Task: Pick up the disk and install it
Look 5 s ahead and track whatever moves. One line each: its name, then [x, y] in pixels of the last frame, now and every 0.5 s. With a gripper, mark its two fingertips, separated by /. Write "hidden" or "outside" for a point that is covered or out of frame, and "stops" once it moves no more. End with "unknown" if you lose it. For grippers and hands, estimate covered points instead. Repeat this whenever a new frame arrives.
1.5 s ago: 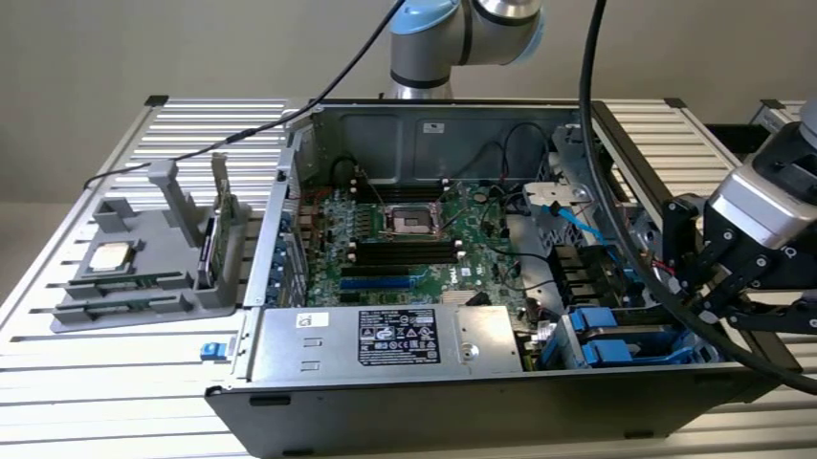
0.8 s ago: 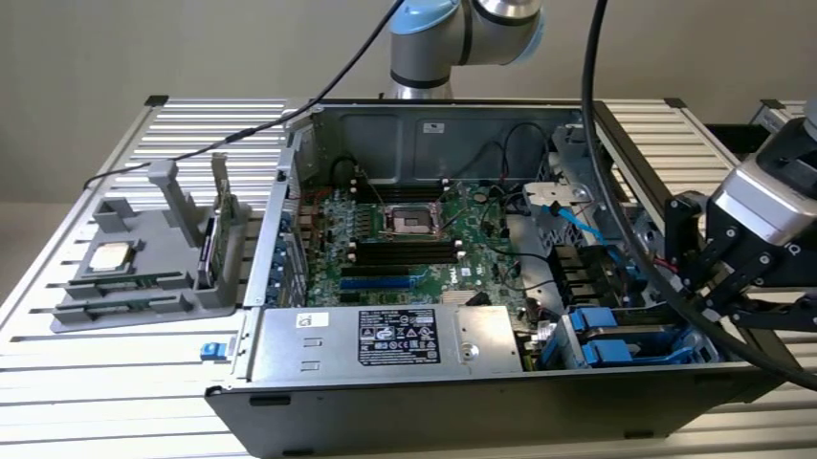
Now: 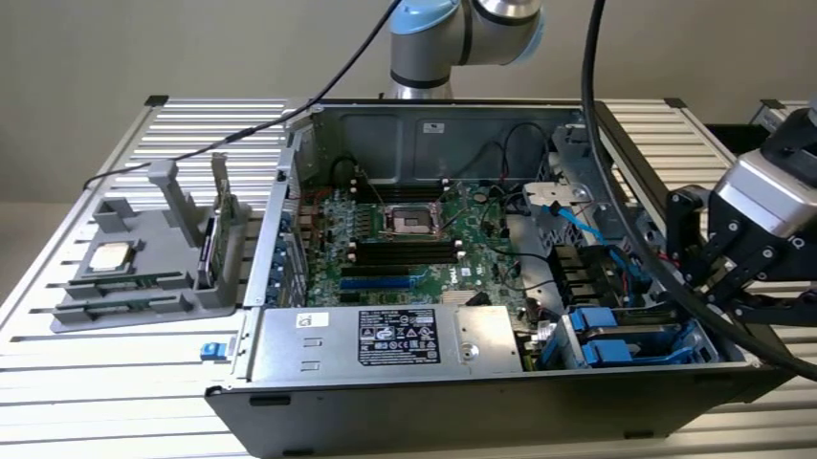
red and black drive power cable: [666, 279] [663, 277] [659, 275] [656, 273] [652, 272] [648, 271] [645, 270] stops
gripper: [676, 310]/[684, 318] [672, 308]/[680, 316] [665, 303]/[673, 311] [659, 298]/[667, 306] [655, 296]/[663, 303] [652, 297]/[660, 305] [649, 299]/[658, 306] [645, 299]/[653, 307] [641, 298]/[649, 306] [639, 297]/[646, 305] [636, 296]/[642, 303]

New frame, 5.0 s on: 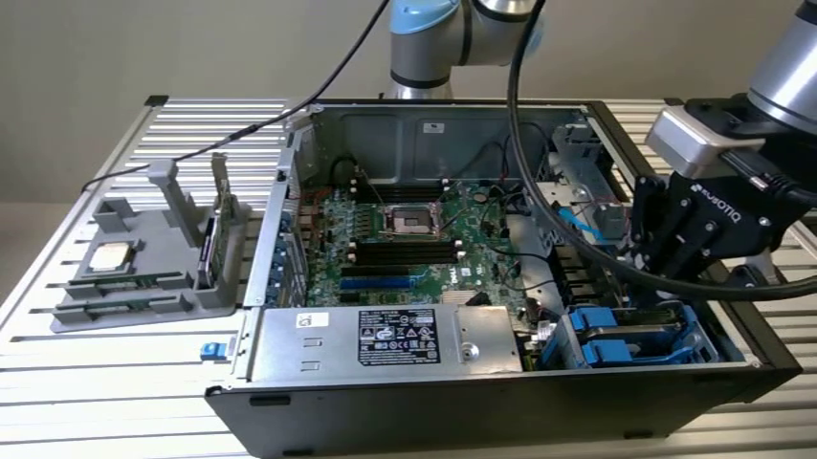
gripper: [636, 296]/[642, 303] [631, 294]/[637, 302] [623, 293]/[628, 301] [618, 292]/[623, 300] [618, 291]/[623, 299] [620, 288]/[624, 296] [624, 288]/[628, 296] [624, 284]/[634, 302] [622, 271]/[643, 309] [624, 264]/[648, 309] [628, 266]/[652, 312]

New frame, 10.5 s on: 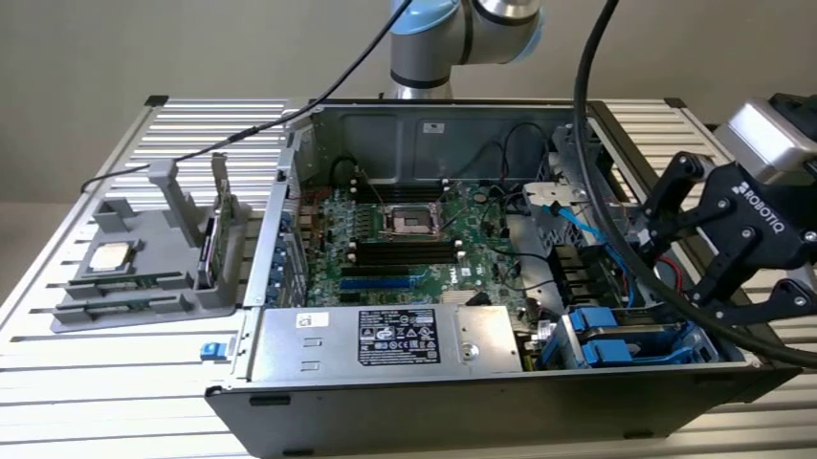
gripper: [633, 269]/[662, 317] [639, 269]/[669, 318] [640, 268]/[668, 316] [644, 272]/[672, 322] [647, 274]/[674, 324] [646, 277]/[673, 327] [643, 279]/[671, 329] [641, 283]/[670, 333] [639, 285]/[671, 334] [639, 285]/[672, 334] [646, 288]/[673, 327]

